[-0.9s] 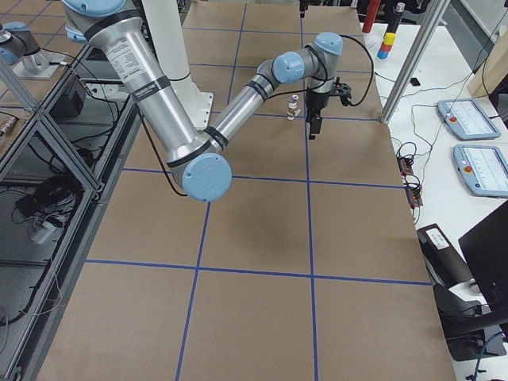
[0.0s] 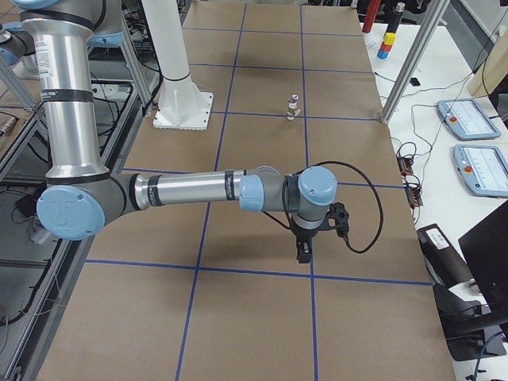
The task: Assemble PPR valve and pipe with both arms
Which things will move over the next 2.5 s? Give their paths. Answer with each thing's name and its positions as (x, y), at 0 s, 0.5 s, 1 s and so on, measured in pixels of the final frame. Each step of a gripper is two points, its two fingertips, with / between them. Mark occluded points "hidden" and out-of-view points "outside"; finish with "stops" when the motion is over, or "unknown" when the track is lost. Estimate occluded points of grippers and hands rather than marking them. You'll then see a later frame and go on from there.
robot's right gripper: (298, 229)/(301, 257) (289, 244)/(291, 273) (291, 237)/(291, 265) (288, 236)/(287, 265) (279, 244)/(277, 272) (274, 247)/(271, 276)

